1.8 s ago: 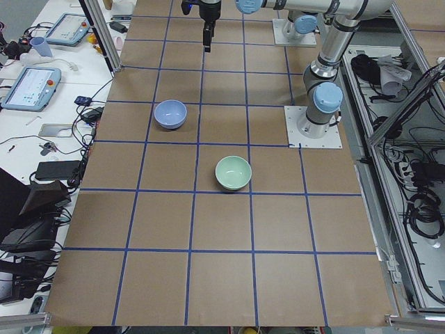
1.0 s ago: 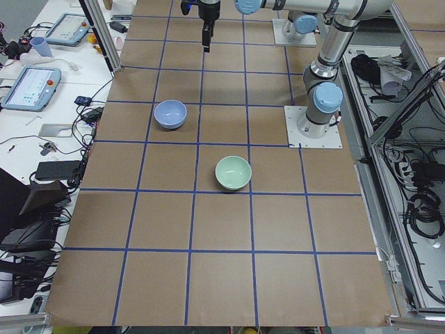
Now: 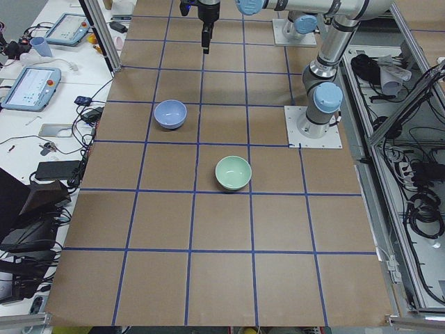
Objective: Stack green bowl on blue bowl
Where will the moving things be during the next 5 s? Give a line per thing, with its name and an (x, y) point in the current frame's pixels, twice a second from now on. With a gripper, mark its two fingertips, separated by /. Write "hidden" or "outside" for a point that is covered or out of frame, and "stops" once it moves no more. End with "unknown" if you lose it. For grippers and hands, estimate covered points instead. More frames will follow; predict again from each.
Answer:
black robot gripper: (206, 54)/(206, 47) (208, 73)/(208, 66) (211, 92)/(211, 85) (218, 125)/(218, 118) (228, 173)/(228, 164) (228, 187)/(228, 178) (228, 201)/(228, 191) (230, 203)/(231, 193) (232, 205)/(233, 194) stops

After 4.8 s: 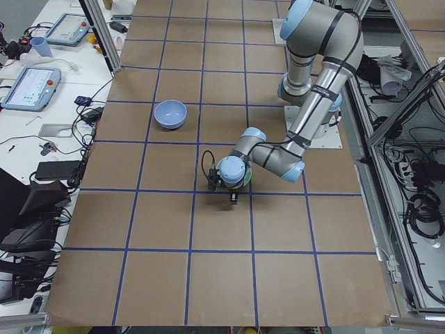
green bowl: (233, 173) (234, 173) (234, 173) (234, 172) (234, 171) (230, 165) (222, 156) (214, 146) (204, 130) (189, 105) (177, 86)
black robot gripper: (234, 204)/(234, 194) (234, 202)/(234, 196) (234, 201)/(234, 197) (234, 200)/(234, 197) (234, 199)/(234, 196) (229, 194)/(229, 191) (220, 184)/(220, 182) (212, 175)/(212, 172) (201, 157)/(201, 155) (189, 129)/(188, 126) (178, 107)/(177, 104)

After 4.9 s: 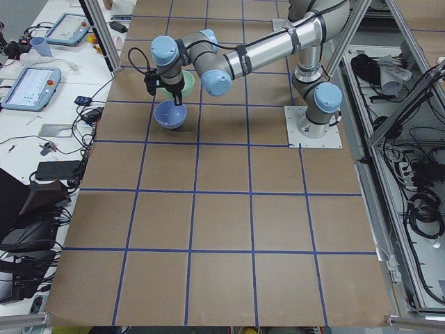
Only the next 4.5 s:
green bowl: (177, 85) (175, 91) (172, 97) (169, 103) (170, 103) (170, 107) (170, 112) stops
black robot gripper: (179, 106)/(178, 103) (176, 111)/(175, 108) (173, 116)/(173, 113) (170, 121)/(170, 119) (171, 121)/(170, 118) (174, 113)/(173, 108) (178, 103)/(176, 96) (187, 89)/(185, 82) (196, 74)/(195, 68) (206, 60)/(205, 54)

